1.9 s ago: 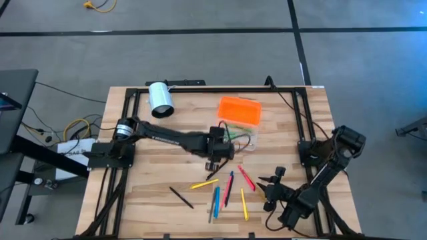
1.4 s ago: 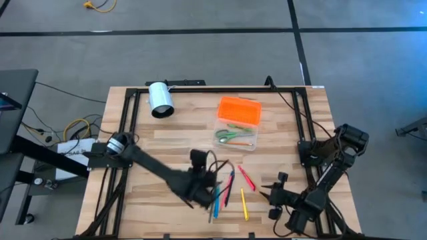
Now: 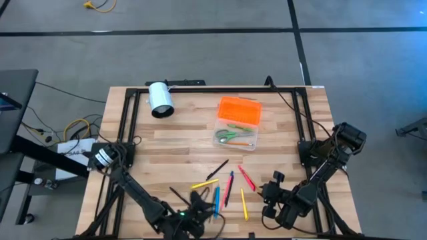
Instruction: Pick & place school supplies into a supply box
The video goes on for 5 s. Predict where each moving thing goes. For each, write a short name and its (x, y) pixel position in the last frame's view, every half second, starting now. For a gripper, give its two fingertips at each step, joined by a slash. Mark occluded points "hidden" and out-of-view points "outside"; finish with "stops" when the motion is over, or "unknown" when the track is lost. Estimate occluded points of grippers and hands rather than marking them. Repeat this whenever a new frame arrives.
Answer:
wooden pencil: (256, 186) (256, 186) (255, 184) (255, 184) (252, 182) (255, 176) (257, 170) (256, 163) (247, 152) (238, 141) (231, 132)
pink marker: (247, 178) (247, 178) (247, 178) (247, 178) (241, 185) stops
robot's left gripper: (216, 205)/(216, 211) (217, 214)/(215, 220) (214, 216)/(212, 222) (214, 215)/(212, 221) (214, 214)/(212, 220) (212, 209)/(211, 216) (210, 204)/(209, 211) (208, 202)/(207, 208) (206, 200)/(206, 206) stops
robot's right gripper: (258, 192)/(260, 187) (260, 194)/(262, 189) (259, 192)/(261, 188) (264, 191)/(265, 189) (265, 186)/(265, 186) (265, 177)/(265, 177) (262, 170)/(262, 170) (257, 163)/(257, 163) (253, 153)/(253, 153) (246, 144)/(246, 144) (240, 135)/(240, 135)

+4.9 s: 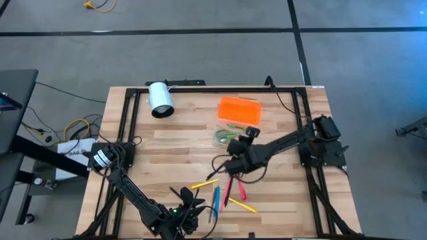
yellow pen: (205, 183) (205, 183) (205, 183) (205, 183) (205, 183) hidden hidden hidden hidden (182, 165) (187, 165)
robot's left gripper: (205, 200)/(205, 206) (203, 199)/(204, 205) (203, 199)/(204, 205) (202, 197)/(203, 203) (201, 186)/(201, 192) (206, 178)/(206, 184) (206, 178)/(206, 184) (201, 179)/(201, 180) (185, 173)/(185, 173) (180, 165)/(180, 165) (183, 163)/(183, 163)
robot's right gripper: (240, 136)/(240, 136) (240, 135)/(240, 135) (240, 134)/(241, 132) (238, 138)/(240, 134) (242, 165)/(244, 160) (254, 193)/(255, 187) (258, 201)/(259, 195) (258, 201)/(259, 195) (258, 202)/(259, 195) (257, 201)/(258, 195) (254, 196)/(255, 191)

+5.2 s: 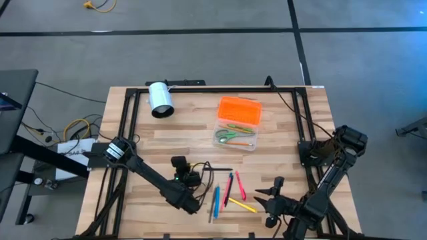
yellow pen: (189, 165) (212, 152) (230, 137) (236, 131) (237, 134) (236, 139) stops
robot's left gripper: (189, 164)/(189, 164) (211, 151)/(211, 152) (232, 136)/(232, 137) (234, 129)/(235, 131) (234, 132)/(234, 136) (219, 174)/(219, 178) (200, 199)/(200, 203) (187, 204)/(188, 208) stops
robot's right gripper: (254, 196)/(255, 190) (254, 197)/(255, 191) (255, 196)/(256, 190) (255, 196)/(256, 190) (255, 196)/(256, 190) (251, 208)/(252, 201) (242, 208)/(242, 202) (241, 208)/(241, 202) (241, 208)/(241, 202) (240, 209)/(240, 203) (251, 210)/(251, 209)

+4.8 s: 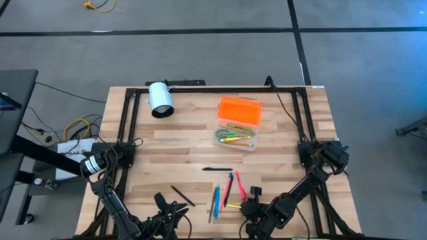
yellow pen: (242, 207) (259, 204) (266, 199) (264, 193) (259, 192) (259, 192) (260, 192) (260, 191) (259, 193) stops
robot's right gripper: (245, 210)/(246, 207) (262, 205)/(262, 204) (269, 198)/(269, 198) (263, 192)/(263, 191) (260, 190)/(260, 190) (259, 193)/(261, 189) (259, 193)/(262, 186) (260, 194)/(262, 188) (259, 197)/(260, 191) stops

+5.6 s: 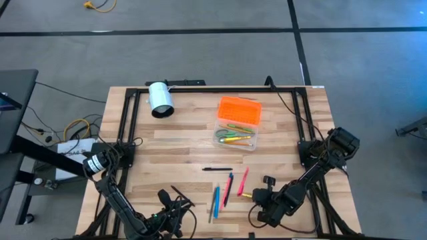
yellow pen: (256, 197) (258, 193) (259, 182) (259, 182) (259, 182) (259, 182) (259, 182) (259, 183) (258, 187) (258, 191) (257, 195)
robot's right gripper: (258, 200)/(258, 199) (257, 192)/(257, 192) (254, 185)/(254, 185) (249, 201)/(249, 201) (257, 187)/(257, 187) (258, 181)/(258, 180) (259, 186)/(259, 177) (259, 186)/(260, 180) (259, 190)/(259, 189) (258, 188)/(258, 188) (253, 192)/(253, 191)

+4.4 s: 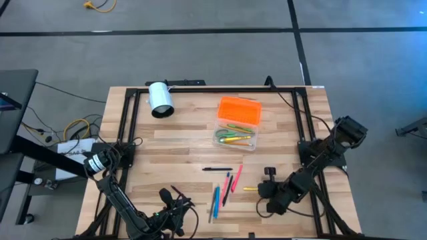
yellow pen: (259, 189) (257, 195) (257, 196) (257, 196) (259, 195) (258, 189) (248, 173) hidden hidden hidden hidden
robot's right gripper: (259, 189)/(259, 189) (254, 190)/(254, 189) (255, 197)/(256, 191) (256, 196)/(257, 191) (260, 196)/(260, 196) (256, 186)/(256, 186) (249, 179)/(249, 179) (247, 172)/(247, 171) (246, 170)/(248, 164) (242, 169)/(246, 162) (246, 169)/(249, 163)

